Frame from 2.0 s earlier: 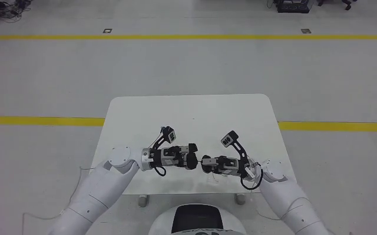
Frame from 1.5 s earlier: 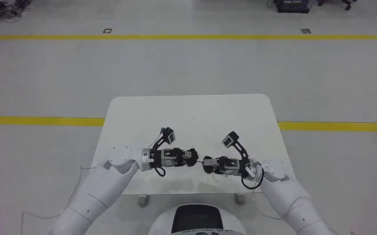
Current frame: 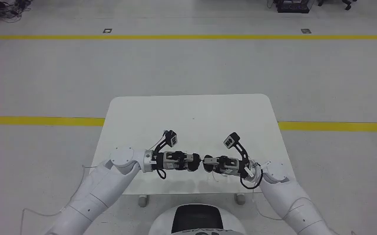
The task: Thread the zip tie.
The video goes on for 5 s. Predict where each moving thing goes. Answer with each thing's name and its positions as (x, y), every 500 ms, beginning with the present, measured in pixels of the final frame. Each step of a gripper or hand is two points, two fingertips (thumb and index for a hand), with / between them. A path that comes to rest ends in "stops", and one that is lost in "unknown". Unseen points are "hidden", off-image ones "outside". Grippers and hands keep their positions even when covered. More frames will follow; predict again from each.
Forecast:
black zip tie: (197, 160) (197, 161) (196, 162) (196, 162) (196, 162) (195, 163) (195, 163) (191, 159) (182, 153) (172, 146) (172, 145)
robot's left gripper: (199, 162)/(199, 158) (199, 162)/(200, 159) (200, 161)/(200, 160) (200, 163)/(200, 158) (200, 163)/(200, 160) (200, 163)/(200, 161) (200, 163)/(200, 162) (197, 159)/(197, 159) (194, 156)/(194, 156) (178, 146)/(178, 146) (178, 145)/(178, 145)
robot's right gripper: (203, 161)/(202, 161) (202, 162)/(202, 162) (202, 162)/(201, 162) (202, 162)/(201, 163) (201, 163)/(201, 163) (201, 163)/(201, 163) (201, 163)/(200, 163) (211, 155)/(203, 166) (218, 151)/(206, 166) (213, 161)/(220, 166) (210, 165)/(224, 164)

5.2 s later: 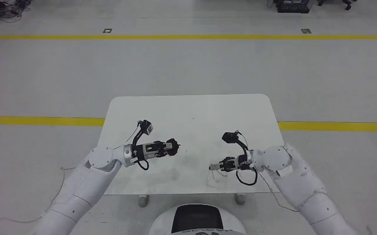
robot's right gripper: (209, 168)/(227, 164) (208, 175)/(227, 165) (208, 179)/(228, 164) (204, 181)/(225, 164) (205, 181)/(226, 164) (205, 182)/(225, 163) (205, 182)/(225, 163) (207, 182)/(227, 161) (210, 180)/(226, 164) (215, 174)/(219, 170) (214, 175)/(218, 172)

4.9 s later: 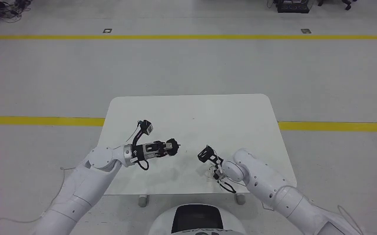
black zip tie: (219, 172) (219, 172) (219, 172) (219, 172) (219, 172) (219, 172) (219, 172) (220, 174) (223, 174) (225, 173) (228, 172)
robot's right gripper: (214, 175)/(218, 171) (216, 174)/(218, 172) (218, 173)/(220, 171) (219, 174)/(220, 173) (220, 171)/(220, 171) (218, 174)/(222, 170) (219, 173)/(220, 172) (221, 170)/(221, 170) (223, 170)/(223, 170) (223, 172)/(223, 172) (227, 171)/(228, 171)

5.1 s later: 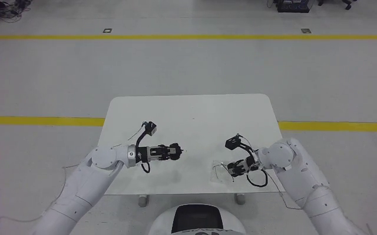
black zip tie: (175, 151) (180, 157) (181, 159) (183, 162) (185, 163) (186, 163) stops
black zip tie: (229, 172) (226, 174) (226, 174) (225, 179) (222, 182) (219, 182) (217, 181) (213, 179) (210, 176) (207, 175) (206, 174)
robot's left gripper: (181, 150)/(181, 150) (186, 157)/(186, 157) (187, 159)/(187, 159) (188, 163)/(188, 164) (190, 165)/(190, 165) (190, 163)/(190, 163) stops
robot's right gripper: (228, 172)/(228, 172) (226, 175)/(226, 175) (226, 176)/(226, 176) (224, 182)/(224, 182) (222, 184)/(222, 184) (218, 182)/(218, 182) (214, 182)/(214, 182) (211, 180)/(211, 180) (209, 178)/(209, 178) (207, 175)/(207, 175) (205, 174)/(205, 174)

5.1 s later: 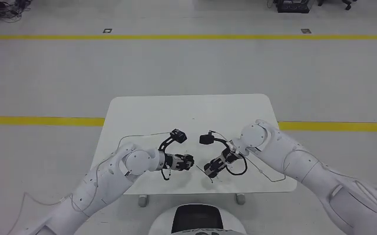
black zip tie: (206, 173) (205, 173) (204, 172) (204, 171) (203, 171) (203, 170) (202, 170) stops
robot's right gripper: (205, 174)/(205, 174) (204, 174)/(204, 174) (204, 173)/(204, 173) (203, 173)/(203, 172) (203, 172)/(203, 172) (202, 172)/(202, 172) (202, 171)/(202, 171) (201, 172)/(201, 172) (200, 170)/(200, 170) stops

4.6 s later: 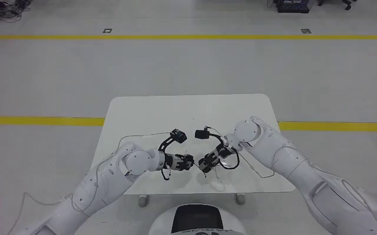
black zip tie: (188, 162) (188, 162) (188, 161) (186, 156) (183, 148) (178, 142) (176, 141) (177, 143) (181, 144) (183, 146) (184, 147)
black zip tie: (200, 168) (200, 168) (201, 166) (201, 159) (196, 147) (190, 140) (186, 136) (186, 135) (189, 136) (190, 138) (191, 140)
robot's left gripper: (192, 163)/(193, 163) (192, 163)/(193, 163) (192, 163)/(193, 163) (192, 157)/(193, 157) (191, 151)/(191, 151) (182, 139)/(182, 139) (181, 136)/(181, 136) (184, 143)/(183, 142) (185, 143)/(185, 143) (188, 148)/(188, 148) (189, 146)/(189, 146)
robot's right gripper: (199, 169)/(199, 169) (199, 169)/(202, 168) (201, 168)/(218, 165) (208, 155)/(219, 156) (213, 147)/(220, 152) (228, 132)/(221, 142) (227, 133)/(218, 143) (228, 136)/(211, 149) (230, 139)/(209, 154) (222, 142)/(201, 159) (221, 142)/(199, 159)

